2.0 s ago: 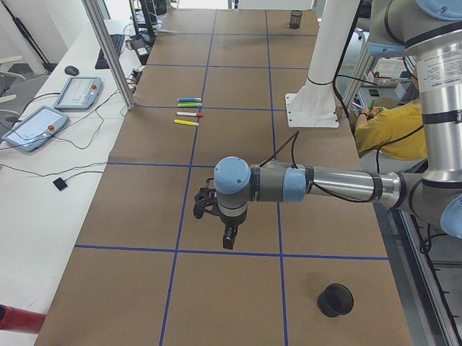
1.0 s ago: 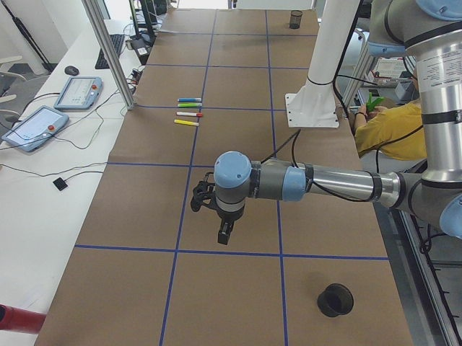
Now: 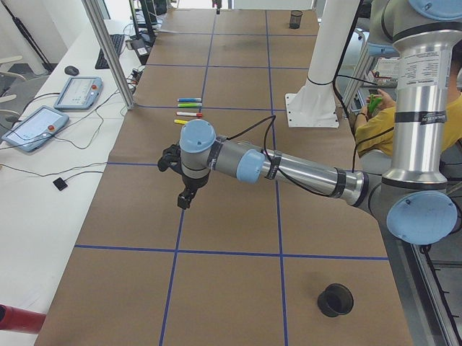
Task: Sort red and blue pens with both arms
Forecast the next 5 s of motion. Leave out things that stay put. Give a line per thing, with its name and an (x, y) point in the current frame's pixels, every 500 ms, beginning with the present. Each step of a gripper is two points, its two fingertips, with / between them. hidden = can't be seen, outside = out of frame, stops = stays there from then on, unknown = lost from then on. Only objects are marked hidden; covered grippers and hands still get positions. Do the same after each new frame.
robot's left gripper: (187, 207)/(201, 187) (182, 175)/(194, 156) (189, 144)/(197, 127) (197, 127)/(202, 112) (197, 118)/(199, 105) (194, 115)/(195, 103) (197, 117)/(200, 107) (200, 117)/(202, 109) (200, 119)/(202, 112) stops
robot's right gripper: (220, 17)/(215, 11) (213, 26)/(209, 20) (208, 43)/(206, 37) (205, 55)/(205, 49) stops

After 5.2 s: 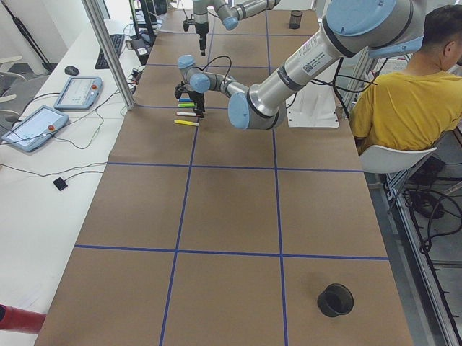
white marker with red cap: (190, 114) (190, 114) (190, 114) (190, 113) (190, 113) (203, 120) (216, 129) (234, 146) (267, 196) (307, 234) (348, 271)
robot's left gripper: (202, 119)/(203, 114) (201, 119)/(203, 114) (201, 118)/(202, 115) (201, 117)/(202, 115) (202, 109)/(203, 107) (210, 108)/(211, 106) (227, 116)/(229, 113) (243, 151)/(245, 149) (279, 206)/(282, 202) (334, 246)/(337, 242) (375, 279)/(376, 273)

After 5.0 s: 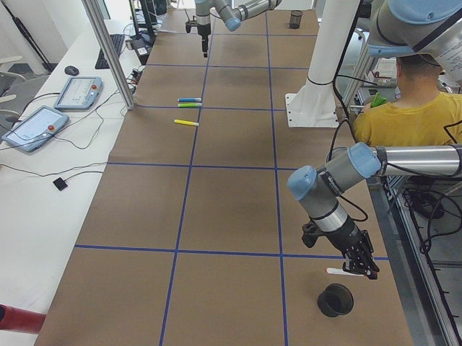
white marker with red cap: (350, 272) (354, 282) (357, 291) (359, 298) (359, 298) (350, 301) (344, 303) stops
robot's left gripper: (376, 280)/(377, 275) (386, 306)/(387, 300) (383, 302)/(384, 296) (384, 310)/(385, 304) (383, 309)/(384, 302) (381, 313)/(384, 295) (373, 316)/(380, 287) (342, 293)/(351, 266) (300, 267)/(309, 242) (267, 247)/(272, 222) (250, 238)/(254, 213)

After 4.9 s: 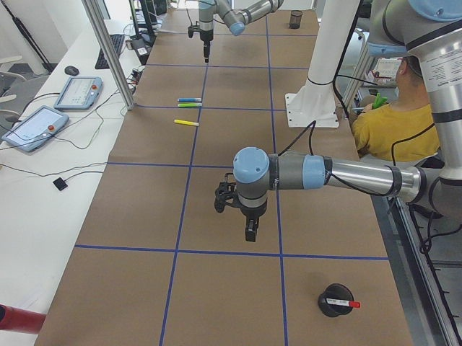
robot's right gripper: (208, 65)/(209, 58) (201, 75)/(205, 67) (198, 90)/(203, 81) (198, 96)/(202, 88) (197, 100)/(200, 94) (199, 102)/(201, 98) stops

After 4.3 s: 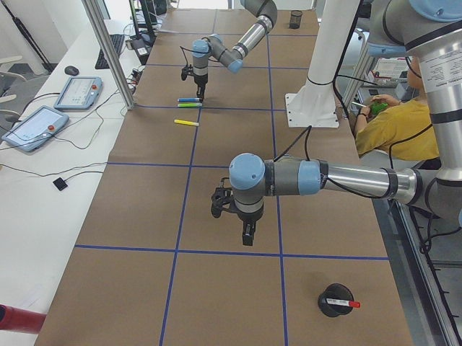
blue marker pen: (190, 100) (190, 100) (189, 99) (189, 95) (189, 89) (190, 81) (204, 61) (218, 41) (234, 28) (251, 17) (268, 7)
robot's left gripper: (250, 241)/(253, 216) (250, 242)/(253, 216) (250, 242)/(254, 216) (250, 241)/(254, 216) (250, 241)/(253, 216) (249, 241)/(252, 215) (246, 239)/(247, 213) (244, 238)/(246, 213) (238, 239)/(241, 214) stops
robot's right gripper: (202, 103)/(203, 100) (202, 103)/(202, 100) (201, 102)/(202, 100) (201, 102)/(201, 100) (198, 97)/(198, 96) (201, 85)/(201, 84) (210, 66)/(210, 65) (227, 44)/(226, 43) (242, 25)/(241, 24) (262, 15)/(261, 14) (277, 6)/(276, 6)

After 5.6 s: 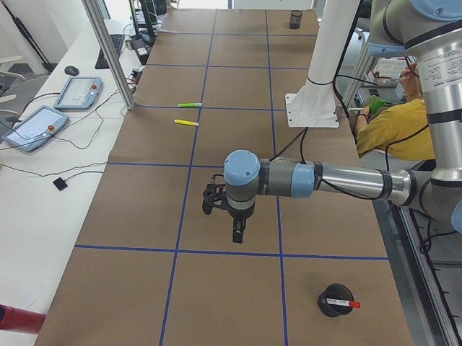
blue marker pen: hidden hidden hidden (302, 1) (301, 2) (300, 3) (299, 5) (297, 13) (295, 19) stops
robot's right gripper: outside outside outside outside outside outside outside (309, 0)/outside outside outside (263, 1)/outside

